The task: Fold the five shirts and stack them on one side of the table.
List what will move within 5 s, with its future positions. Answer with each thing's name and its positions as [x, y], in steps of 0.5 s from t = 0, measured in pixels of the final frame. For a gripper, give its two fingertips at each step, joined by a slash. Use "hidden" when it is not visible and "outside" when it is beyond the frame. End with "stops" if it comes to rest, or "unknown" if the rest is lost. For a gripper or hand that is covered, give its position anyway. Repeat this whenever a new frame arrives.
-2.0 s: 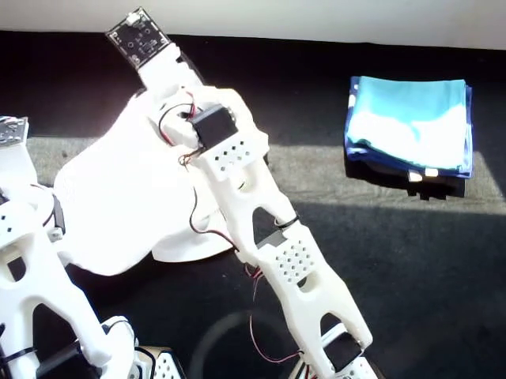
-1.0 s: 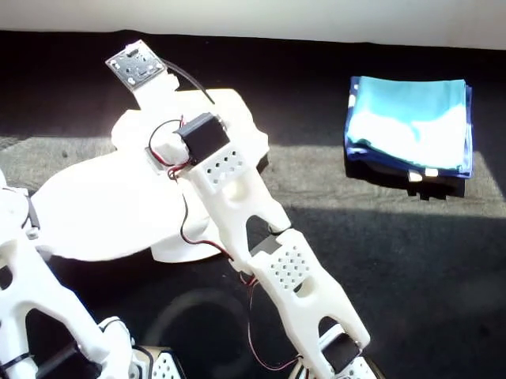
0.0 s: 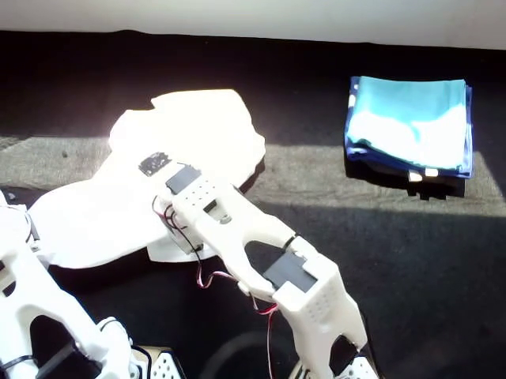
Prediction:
white printed T-shirt: [157, 185] [158, 185] [168, 176] [187, 164] [205, 172] [211, 181] stops
left gripper: [43, 257]/[46, 255] [47, 256]/[49, 254] [64, 253]/[66, 251] [91, 244]/[94, 242] [115, 262]/[128, 265] [138, 276]/[159, 283] [157, 275]/[179, 283] [135, 274]/[149, 282] [130, 274]/[147, 285] [140, 276]/[158, 291] [156, 280]/[170, 297]
right gripper: [199, 247]/[221, 230] [206, 245]/[217, 236] [242, 207]/[248, 203] [295, 158]/[300, 156] [330, 157]/[334, 156] [340, 172]/[345, 172] [342, 178]/[347, 178] stops

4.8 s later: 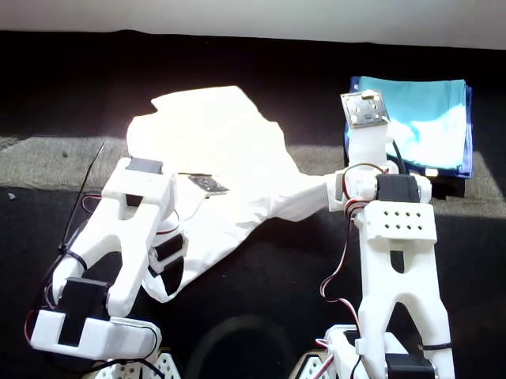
white printed T-shirt: [212, 182] [212, 182] [212, 182] [212, 178] [214, 177] [217, 177] [221, 176] [221, 175] [223, 163] [235, 136] [241, 136]
left gripper: [153, 276]/[169, 296] [161, 287]/[172, 298] [161, 288]/[165, 291] [147, 271]/[152, 274] [151, 263]/[162, 274] [162, 266]/[181, 285] [170, 275]/[189, 291] [176, 278]/[180, 281] [154, 242]/[158, 245] [107, 172]/[112, 174] [67, 137]/[73, 140]
right gripper: [342, 178]/[347, 178] [342, 178]/[347, 178] [342, 178]/[347, 178] [342, 176]/[347, 175] [346, 168]/[350, 167] [352, 162]/[357, 161] [357, 160]/[362, 159] [356, 160]/[360, 159] [354, 140]/[360, 139] [382, 65]/[392, 64] [413, 32]/[429, 32]

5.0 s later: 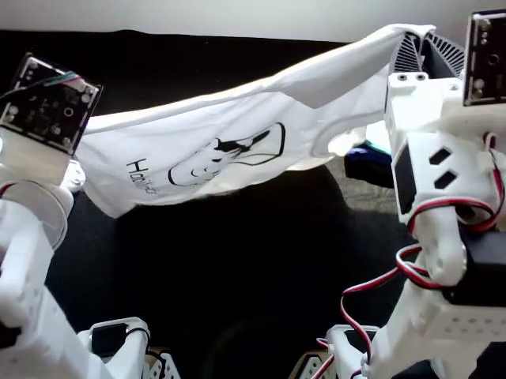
white printed T-shirt: [241, 136] [253, 162] [253, 155] [245, 167] [236, 178] [230, 187] [232, 185] [235, 183] [237, 182] [238, 187] [240, 191]
left gripper: [67, 137]/[73, 140] [48, 126]/[55, 129] [45, 130]/[52, 132] [54, 130]/[61, 132] [64, 130]/[69, 132] [74, 133]/[78, 135] [85, 150]/[90, 152] [97, 167]/[101, 168] [107, 185]/[111, 186] [111, 208]/[115, 210] [114, 231]/[119, 234]
right gripper: [413, 32]/[429, 32] [444, 18]/[465, 19] [441, 19]/[461, 20] [411, 20]/[428, 20] [380, 21]/[396, 20] [353, 28]/[367, 26] [340, 59]/[350, 57] [326, 90]/[333, 89] [317, 123]/[321, 122] [322, 167]/[327, 166] [328, 211]/[333, 210]

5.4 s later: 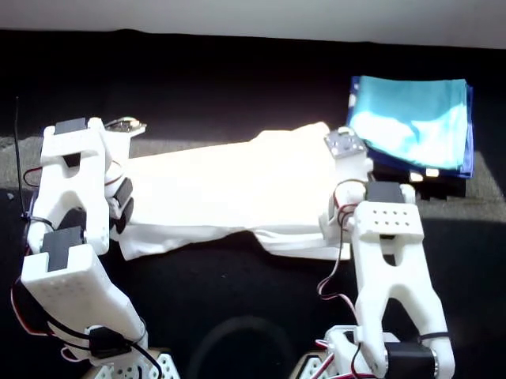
white printed T-shirt: [240, 191] [241, 191] [241, 192] [241, 192] [240, 192] [238, 191] [223, 184] [219, 182] stops
left gripper: [114, 231]/[119, 235] [127, 232]/[138, 238] [129, 246]/[142, 255] [125, 239]/[145, 248] [102, 197]/[117, 205] [119, 195]/[132, 203] [111, 178]/[117, 181] [96, 172]/[102, 175] [94, 204]/[102, 208] [89, 226]/[99, 231] [79, 226]/[90, 230]
right gripper: [333, 233]/[339, 231] [351, 224]/[361, 224] [352, 229]/[363, 229] [343, 230]/[357, 229] [337, 196]/[353, 194] [312, 154]/[330, 151] [308, 147]/[319, 145] [311, 133]/[324, 133] [293, 153]/[310, 149] [280, 196]/[298, 190] [261, 234]/[280, 225]

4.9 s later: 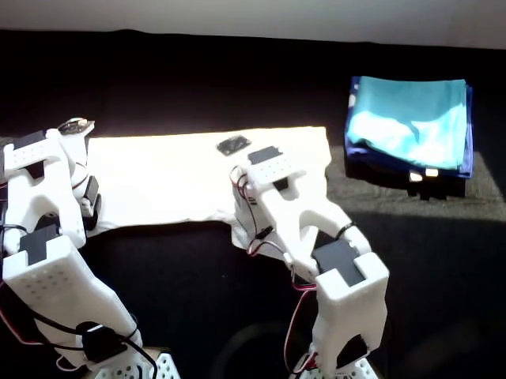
right gripper: [260, 238]/[281, 228] [263, 220]/[278, 212] [275, 229]/[292, 220] [269, 239]/[286, 229] [240, 247]/[257, 235] [243, 239]/[259, 228] [245, 236]/[260, 226] [249, 224]/[261, 217] [241, 232]/[251, 226] [243, 231]/[254, 225] [247, 226]/[260, 220]

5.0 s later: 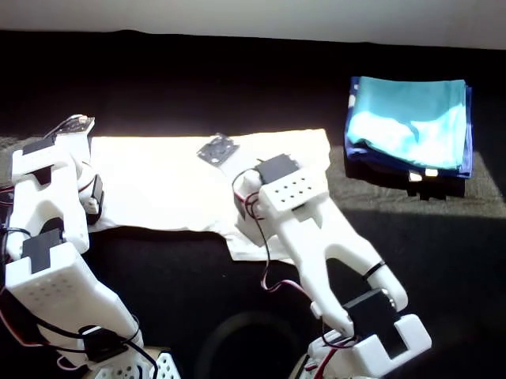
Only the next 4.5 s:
right gripper: [247, 226]/[260, 220] [302, 205]/[317, 201] [319, 187]/[335, 184] [318, 199]/[334, 196] [304, 234]/[321, 230] [296, 241]/[313, 236] [298, 238]/[311, 234] [304, 244]/[315, 241] [309, 230]/[320, 227] [309, 178]/[320, 175]

